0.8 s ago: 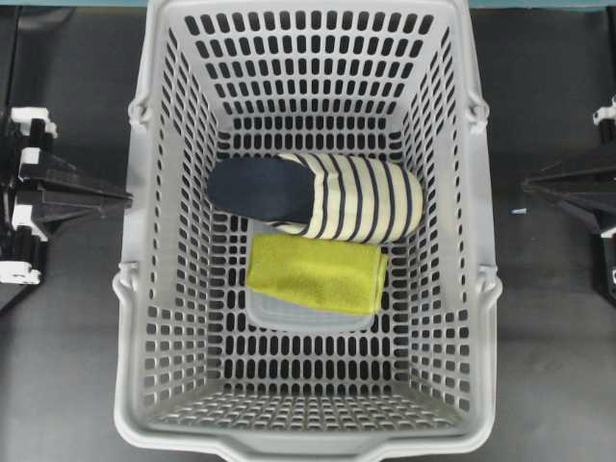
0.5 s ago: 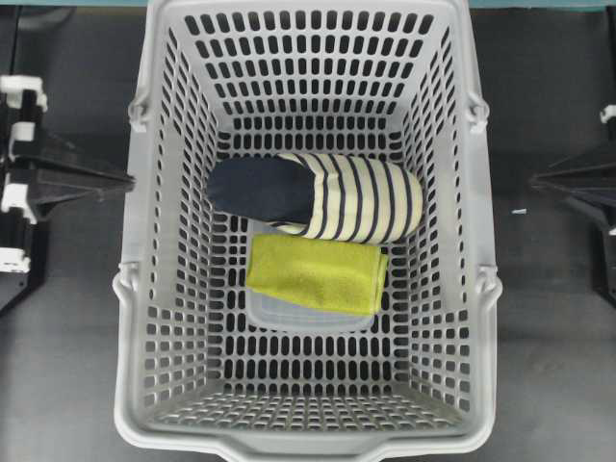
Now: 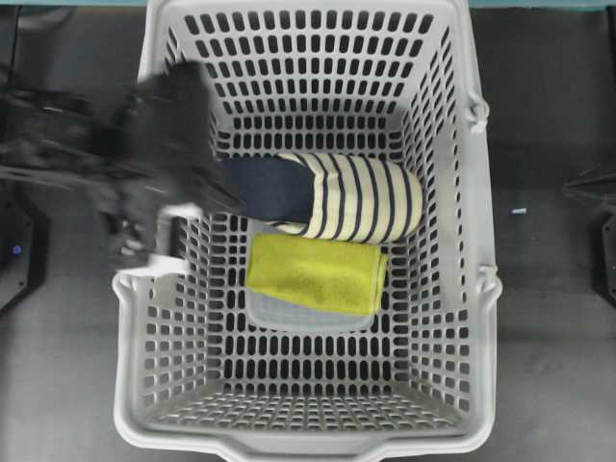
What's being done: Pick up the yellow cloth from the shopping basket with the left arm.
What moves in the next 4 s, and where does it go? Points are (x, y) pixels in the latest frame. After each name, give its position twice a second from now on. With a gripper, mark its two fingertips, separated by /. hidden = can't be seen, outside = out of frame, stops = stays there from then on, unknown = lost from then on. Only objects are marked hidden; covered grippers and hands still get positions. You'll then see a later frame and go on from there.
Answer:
yellow cloth: (317, 274) (317, 274) (317, 274) (315, 278) (320, 270) (329, 252) (305, 245) (282, 239) (264, 234)
left gripper: (243, 202)/(240, 210) (290, 230)/(284, 267) (309, 248)/(302, 290) (307, 261)/(303, 283) (306, 254)/(305, 266) (307, 234)/(307, 245) (285, 228)/(285, 239) (263, 222)/(264, 234) (246, 218)/(247, 229)
right gripper: (564, 184)/(564, 192) (567, 165)/(573, 213) (570, 158)/(578, 223) (570, 159)/(578, 223) (571, 158)/(579, 223) (574, 155)/(580, 222) stops

